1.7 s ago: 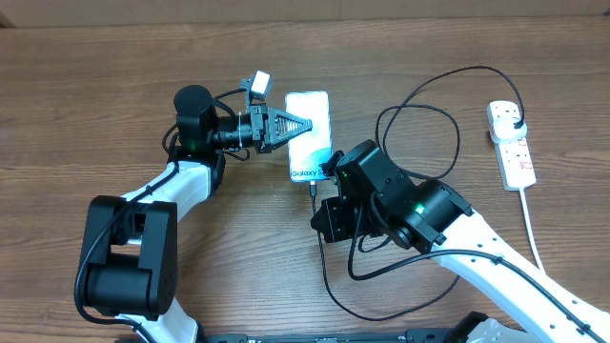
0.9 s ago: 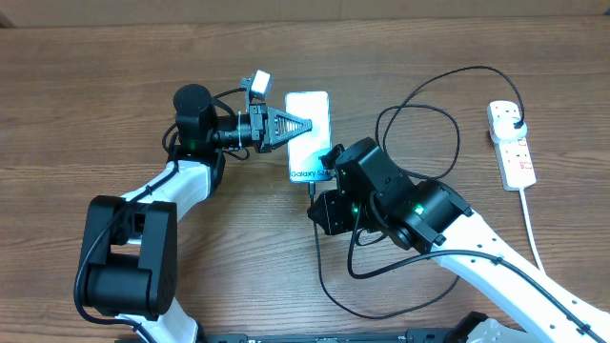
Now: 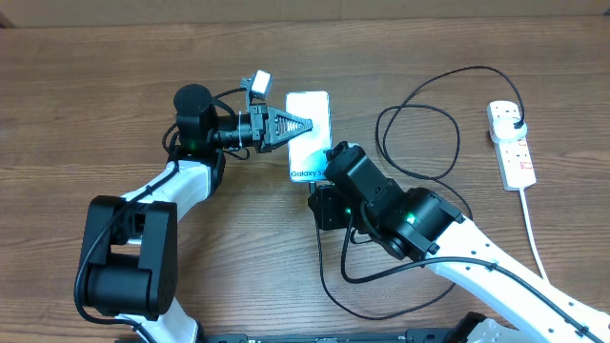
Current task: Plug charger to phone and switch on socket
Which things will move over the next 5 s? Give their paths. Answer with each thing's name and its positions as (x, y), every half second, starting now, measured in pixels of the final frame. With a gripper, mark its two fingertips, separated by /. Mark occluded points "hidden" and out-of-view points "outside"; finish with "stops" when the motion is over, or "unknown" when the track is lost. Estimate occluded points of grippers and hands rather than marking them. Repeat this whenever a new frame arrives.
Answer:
Galaxy smartphone: (309, 136) (309, 136) (309, 135) (308, 132) (319, 143) (343, 157) (315, 168) (303, 178) (301, 190) stops
black charger cable plug: (313, 189) (313, 188) (314, 188) (313, 185) (318, 196) (337, 211) (316, 216) (302, 223) (296, 232) (293, 231) (294, 228)
robot's left gripper: (311, 124)/(311, 124) (311, 123)/(311, 123) (310, 123)/(310, 122) (310, 121)/(310, 121) (307, 125)/(307, 125) (351, 145)/(351, 145) (313, 162)/(314, 162) (304, 170)/(304, 170) (303, 181)/(307, 180) (297, 180)/(309, 178) (295, 177)/(315, 173)
robot's right gripper: (314, 201)/(328, 199) (316, 200)/(326, 199) (310, 204)/(316, 204) (307, 198)/(307, 198) (294, 193)/(316, 189) (361, 176)/(416, 167) (436, 178)/(499, 177) (415, 151)/(474, 154) (400, 141)/(460, 144) (376, 142)/(434, 144) (351, 144)/(407, 143)

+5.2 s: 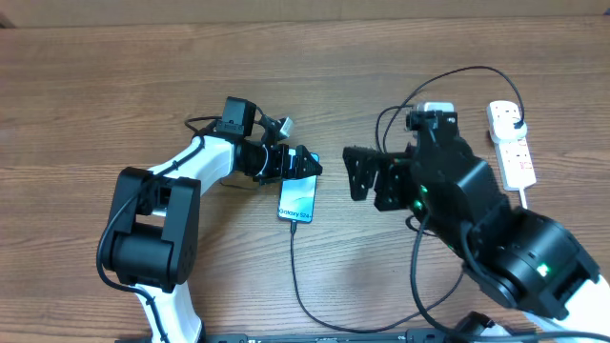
robot's left gripper: (292, 175)/(320, 170) (302, 175)/(330, 170) (295, 185)/(329, 172) (284, 192)/(319, 173) (259, 213)/(295, 191) (182, 121)/(227, 102) (73, 202)/(146, 183) (49, 274)/(127, 246) (65, 270)/(140, 246) stops
robot's right gripper: (350, 155)/(405, 152) (373, 183)/(427, 177) (376, 191)/(432, 185) (378, 193)/(433, 187) (379, 196)/(429, 190) (467, 213)/(490, 222) (548, 171)/(549, 173) (555, 166)/(555, 166) (551, 149)/(551, 149) (530, 140)/(530, 140) (525, 139)/(525, 139)

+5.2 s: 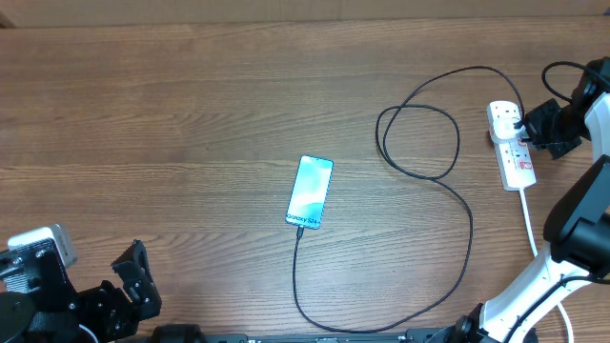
robot's left gripper: (66, 270)/(141, 247) (66, 270)/(141, 247) (66, 270)/(141, 247) (66, 270)/(141, 247) (66, 270)/(141, 247) (66, 270)/(141, 247) (66, 270)/(141, 247) outside outside outside outside
robot's right gripper: (525, 139)/(525, 139) (528, 139)/(528, 139) (526, 141)/(526, 141) (522, 143)/(522, 143) (524, 141)/(524, 141) (520, 143)/(520, 143) (513, 136)/(513, 136) outside outside outside (575, 53)/(579, 36)

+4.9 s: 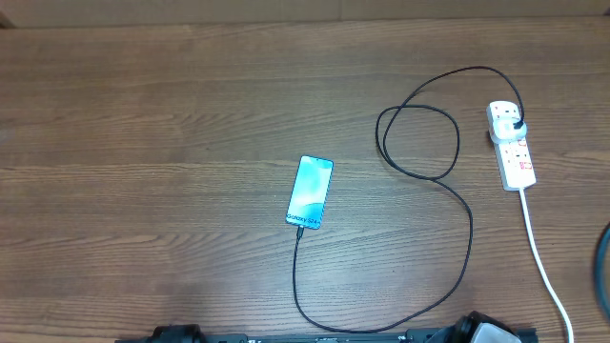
robot's left gripper: outside outside (54, 315)/(113, 294) (117, 212)/(163, 194) (141, 205)/(181, 189) (151, 210)/(192, 195) (155, 206)/(204, 199) stops
robot's right gripper: outside (523, 230)/(560, 170) outside/(594, 309) outside outside outside outside outside outside outside (483, 322)/(571, 269)

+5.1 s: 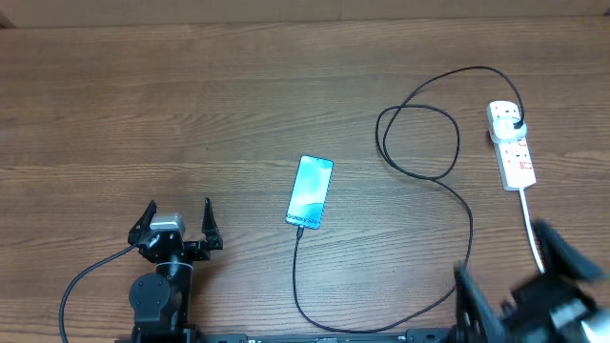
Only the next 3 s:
robot's right gripper: (465, 263)/(539, 220) (438, 193)/(490, 178) (437, 191)/(485, 187) stops

